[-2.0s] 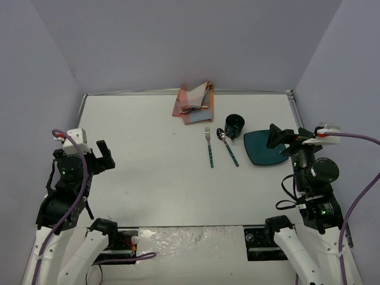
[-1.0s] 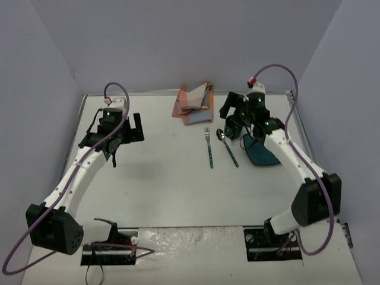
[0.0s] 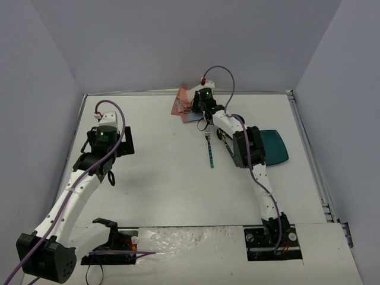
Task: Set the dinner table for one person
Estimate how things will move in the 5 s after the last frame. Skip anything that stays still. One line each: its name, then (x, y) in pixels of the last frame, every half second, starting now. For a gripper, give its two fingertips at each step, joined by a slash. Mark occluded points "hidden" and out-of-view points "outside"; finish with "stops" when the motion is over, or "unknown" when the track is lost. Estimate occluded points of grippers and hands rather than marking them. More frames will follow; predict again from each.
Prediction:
checkered cloth placemat: (192, 105) (173, 125) (157, 150) (157, 150) (157, 150) (157, 150) (157, 150) (157, 150) (157, 150) (154, 151) (154, 152)
robot's left gripper: (106, 146)/(129, 143) (104, 146)/(126, 143) (104, 160)/(125, 153) (113, 170)/(131, 159) (118, 161)/(130, 152) (122, 163)/(132, 156) (128, 158)/(129, 158) (129, 158)/(129, 158) (129, 158)/(129, 158) (126, 156)/(126, 156) (124, 157)/(124, 157)
robot's right gripper: (194, 104)/(197, 105) (174, 110)/(174, 110) (174, 155)/(175, 154) (175, 154)/(188, 148) (178, 150)/(191, 142) (175, 156)/(187, 148) (168, 167)/(177, 158) (165, 167)/(170, 162) (168, 164)/(169, 163) (170, 157)/(170, 157) (173, 166)/(173, 166)

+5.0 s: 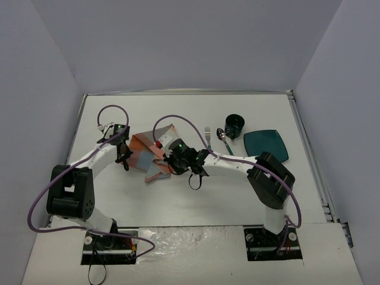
checkered cloth placemat: (154, 152) (154, 153) (154, 153) (155, 153) (156, 153) (156, 153) (141, 144) (137, 143) (119, 162) (137, 172) (134, 172)
robot's left gripper: (124, 157)/(124, 157) (125, 158)/(125, 158) (125, 158)/(125, 158) (125, 158)/(125, 158) (125, 158)/(125, 158) (126, 158)/(126, 158) (113, 125)/(113, 125) (71, 108)/(71, 108) (35, 130)/(35, 130) (93, 123)/(93, 123) (88, 133)/(88, 133)
robot's right gripper: (173, 166)/(173, 166) (174, 168)/(174, 167) (174, 170)/(176, 168) (176, 169)/(177, 167) (181, 165)/(181, 165) (182, 160)/(182, 160) (186, 125)/(186, 125) (201, 109)/(201, 109) (200, 126)/(200, 126) (188, 132)/(188, 132) (182, 133)/(182, 133)

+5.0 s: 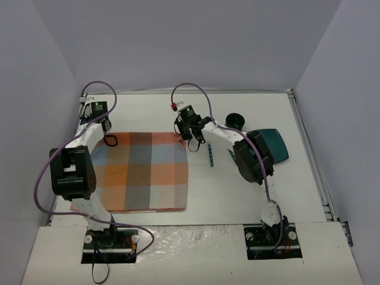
robot's left gripper: (90, 135)/(90, 135) (86, 132)/(93, 131) (73, 123)/(93, 114) (90, 159)/(108, 152) (89, 163)/(105, 158) (85, 166)/(102, 159) (84, 163)/(102, 154) (89, 145)/(109, 135) (112, 151)/(132, 147) (120, 174)/(137, 165) (124, 184)/(139, 172)
robot's right gripper: (184, 136)/(184, 136) (181, 125)/(189, 121) (174, 140)/(184, 133) (167, 181)/(176, 172) (164, 188)/(172, 179) (165, 188)/(173, 179) (165, 187)/(174, 178) (173, 159)/(186, 152) (226, 144)/(242, 149) (237, 143)/(252, 149) (240, 142)/(255, 149)

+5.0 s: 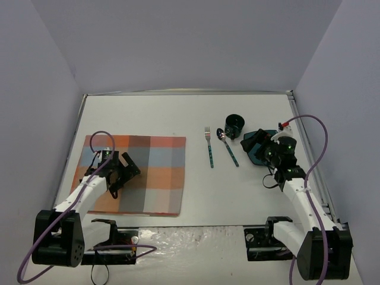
teal square plate: (265, 147) (265, 147) (265, 147) (265, 147) (264, 145) (266, 145) (272, 146) (269, 133) (217, 121) (158, 153) (133, 165)
robot's left gripper: (124, 184)/(139, 172) (119, 158)/(136, 148) (125, 154)/(143, 149) (126, 154)/(144, 149) (126, 154)/(143, 149) (125, 154)/(143, 149) (125, 154)/(143, 149) (125, 154)/(143, 149) (113, 148)/(134, 143) (96, 149)/(119, 144) (94, 150)/(117, 145)
robot's right gripper: (243, 142)/(257, 149) (253, 140)/(266, 150) (269, 155)/(277, 171) (269, 151)/(273, 165) (270, 151)/(271, 159) (271, 160)/(271, 160) (284, 157)/(284, 157) (277, 143)/(277, 143) (223, 128)/(223, 128) (171, 155)/(171, 155) (149, 164)/(149, 164)

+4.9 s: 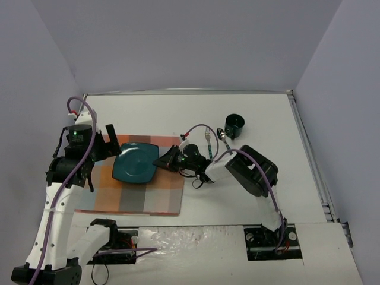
teal square plate: (135, 163) (127, 170) (124, 173) stops
robot's left gripper: (94, 150)/(118, 145) (92, 151)/(116, 145) (92, 151)/(116, 146) (93, 152)/(116, 147) (92, 152)/(116, 147) (93, 153)/(116, 147) (92, 153)/(116, 147) (96, 163)/(119, 158) stops
robot's right gripper: (154, 163)/(154, 163) (142, 168)/(142, 168) (141, 173)/(141, 173) (138, 171)/(141, 173) (138, 169)/(144, 172) (137, 168)/(144, 171) (147, 157)/(159, 157) (223, 126)/(237, 129) (231, 135)/(243, 136) (234, 133)/(239, 134) (238, 132)/(240, 132)

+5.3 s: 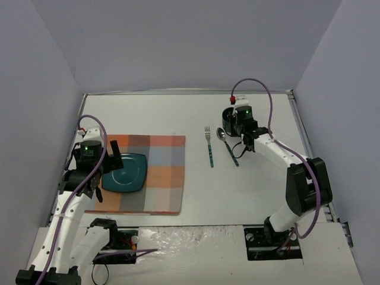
dark green mug: (232, 122) (177, 128) (168, 140) stops
spoon with teal handle: (227, 147) (227, 147) (227, 147) (227, 147) (227, 147) (227, 147) (228, 147) (229, 147) (210, 154) (178, 173) (168, 181)
robot's right gripper: (233, 127)/(235, 127) (187, 134)/(189, 133) (176, 146)/(177, 145) (176, 149)/(177, 147) (178, 147)/(188, 140) (230, 137)/(242, 136) (228, 153)/(237, 152) (229, 149)/(230, 149) (207, 152)/(208, 152) (172, 176)/(173, 176) (165, 181)/(166, 181)

